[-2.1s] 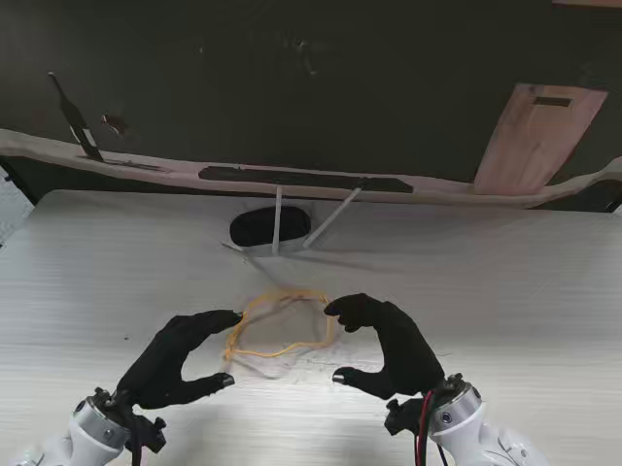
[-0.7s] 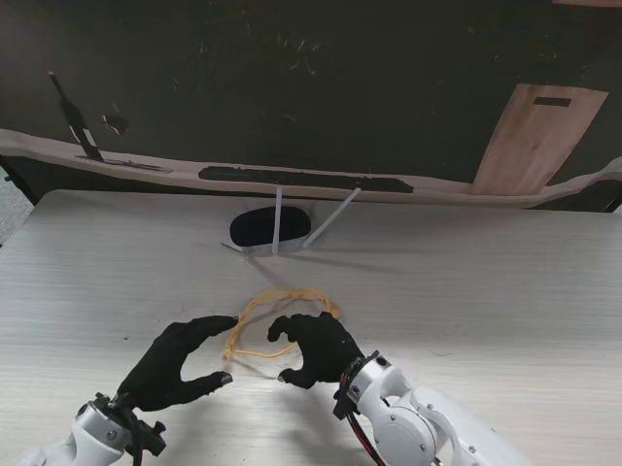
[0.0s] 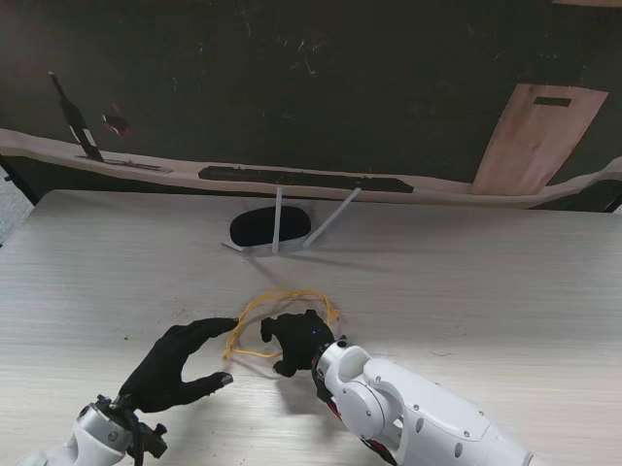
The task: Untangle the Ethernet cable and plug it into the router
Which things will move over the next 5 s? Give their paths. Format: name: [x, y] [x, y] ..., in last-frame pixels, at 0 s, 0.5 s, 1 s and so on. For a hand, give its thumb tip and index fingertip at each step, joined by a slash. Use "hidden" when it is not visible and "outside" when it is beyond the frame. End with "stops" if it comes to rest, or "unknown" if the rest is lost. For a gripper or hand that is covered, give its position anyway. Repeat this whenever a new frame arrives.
yellow Ethernet cable: [281, 321] [288, 323] [314, 322] [305, 319] [276, 309] [267, 313] [274, 325] [273, 346] [270, 341] [273, 329] [276, 330]
left robot hand: [231, 379]/[237, 322] [232, 378]/[239, 322] [221, 374]/[225, 319] [229, 370]/[228, 313] [249, 366]/[241, 302] [263, 348]/[261, 305] [258, 327]/[263, 317] [246, 324]/[250, 315] [229, 321]/[233, 311] [214, 324]/[220, 310] [214, 326]/[206, 308]
right robot hand: [275, 368]/[265, 339] [282, 356]/[274, 343] [303, 333]/[298, 323] [298, 306]/[294, 297] [274, 285]/[271, 277] [260, 282]/[259, 277] [273, 292]/[273, 287] [289, 316]/[291, 308] [303, 319]/[306, 310] [331, 311]/[335, 301] [344, 311]/[346, 305]

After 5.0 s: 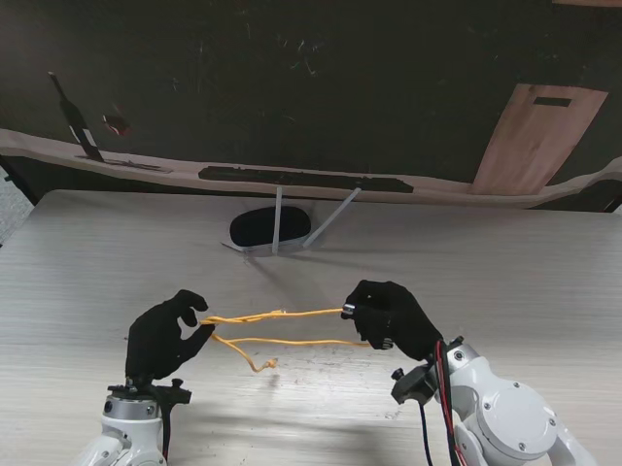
yellow Ethernet cable: [276, 330] [279, 331] [273, 335] [279, 348] [293, 330] [333, 368] [309, 375] [284, 382] [264, 373] [262, 369] [270, 349]
left robot hand: [214, 326]/[206, 308] [216, 327]/[208, 310] [224, 328]/[231, 315] [241, 328]/[239, 316] [224, 323]/[221, 314] [217, 319]/[216, 312] [242, 342]/[245, 315] [266, 364]/[275, 317] [242, 317]/[248, 310] [234, 310]/[236, 301] [226, 314]/[226, 304]
right robot hand: [344, 311]/[346, 305] [348, 310]/[350, 304] [327, 310]/[329, 302] [328, 307]/[333, 300] [360, 291]/[366, 285] [361, 293]/[367, 287] [324, 301]/[329, 293] [287, 308]/[291, 300] [281, 322]/[283, 313] [300, 366]/[295, 354] [343, 340]/[339, 332]

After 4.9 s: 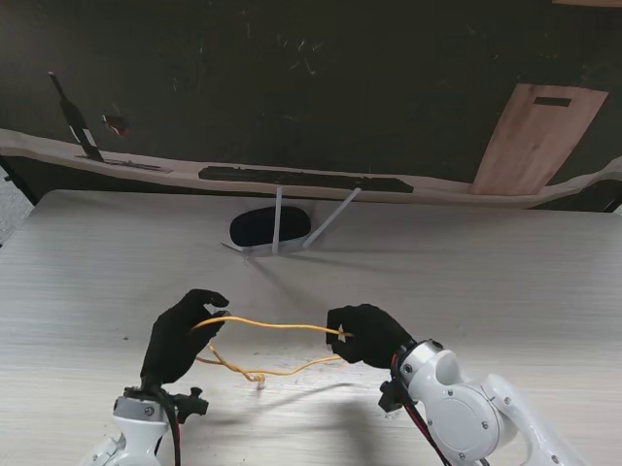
yellow Ethernet cable: [266, 349] [288, 346] [281, 343] [291, 346] [301, 351] [305, 352] [305, 352] [305, 351] [305, 346] [302, 342] [308, 331]
left robot hand: [227, 314]/[227, 303] [220, 318]/[222, 309] [233, 317]/[237, 307] [236, 342]/[242, 323] [239, 375]/[250, 347] [260, 399]/[280, 363] [271, 411]/[294, 387] [279, 409]/[300, 403] [287, 390]/[297, 390] [278, 367]/[284, 361] [262, 343]/[267, 336]
right robot hand: [333, 347]/[329, 339] [388, 312]/[384, 301] [357, 316]/[352, 307] [342, 316]/[341, 307] [330, 320]/[333, 310] [326, 323]/[329, 312] [326, 321]/[329, 311] [326, 320]/[330, 310] [328, 318]/[332, 309] [336, 323]/[340, 313] [360, 322]/[362, 312]

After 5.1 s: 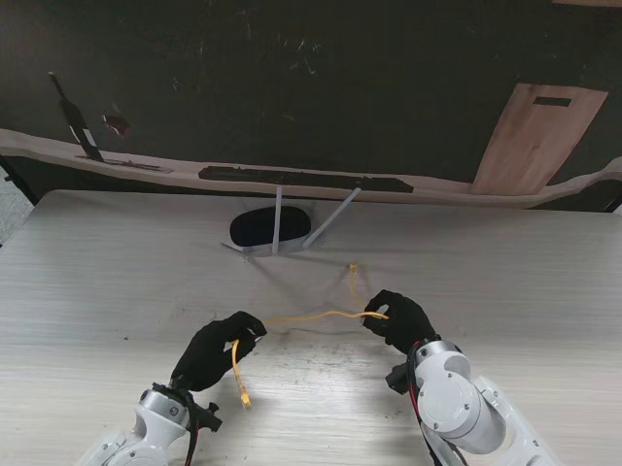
yellow Ethernet cable: [309, 328] [318, 326] [328, 323] [333, 325] [326, 331] [322, 334] [316, 356] stops
left robot hand: [259, 339]/[264, 331] [261, 332]/[267, 323] [264, 324]/[270, 315] [282, 321]/[288, 314] [285, 319]/[286, 312] [273, 304]/[270, 300] [280, 312]/[279, 308] [286, 321]/[285, 317] [285, 325]/[286, 316] [267, 327]/[266, 294] [248, 321]/[246, 308]
right robot hand: [365, 321]/[366, 312] [365, 327]/[366, 303] [364, 333]/[366, 293] [312, 346]/[305, 305] [303, 353]/[299, 318] [290, 349]/[294, 338] [275, 350]/[279, 341] [281, 353]/[283, 342] [279, 360]/[282, 347] [290, 349]/[294, 338] [303, 332]/[307, 322]

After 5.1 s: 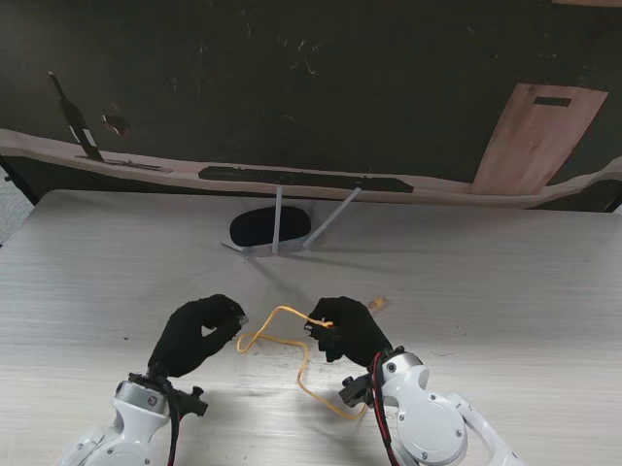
yellow Ethernet cable: [313, 356] [324, 355] [328, 349] [331, 344] [337, 335] [331, 349] [323, 367] [324, 365] [328, 374] [333, 389] [338, 404]
left robot hand: [245, 319]/[242, 313] [269, 323]/[266, 318] [279, 321]/[274, 316] [285, 326]/[282, 320] [282, 328]/[284, 319] [280, 332]/[283, 323] [284, 341]/[286, 334] [288, 355]/[293, 349] [288, 359]/[293, 352] [284, 355]/[288, 347] [280, 351]/[284, 341]
right robot hand: [306, 328]/[310, 318] [291, 347]/[294, 335] [278, 363]/[281, 349] [274, 369]/[278, 351] [277, 374]/[279, 358] [292, 363]/[289, 347] [297, 343]/[291, 318] [274, 327]/[265, 290] [268, 326]/[260, 290] [272, 335]/[271, 310] [276, 343]/[281, 331]

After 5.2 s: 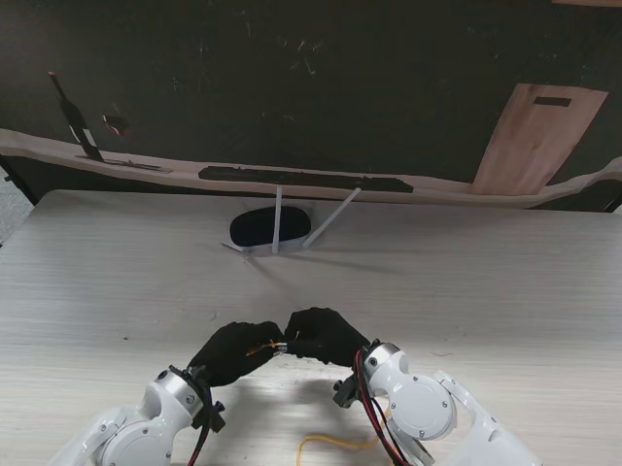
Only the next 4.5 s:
left robot hand: [279, 349]/[282, 339] [281, 349]/[284, 330] [266, 349]/[270, 320] [263, 360]/[268, 323] [269, 351]/[271, 326] [269, 344]/[271, 327] stops
right robot hand: [278, 347]/[285, 339] [283, 347]/[286, 338] [293, 335]/[296, 327] [299, 326]/[301, 319] [297, 326]/[300, 319] [297, 327]/[300, 320] [298, 327]/[301, 320] [296, 340]/[296, 328] [293, 345]/[289, 316] [283, 351]/[277, 311]

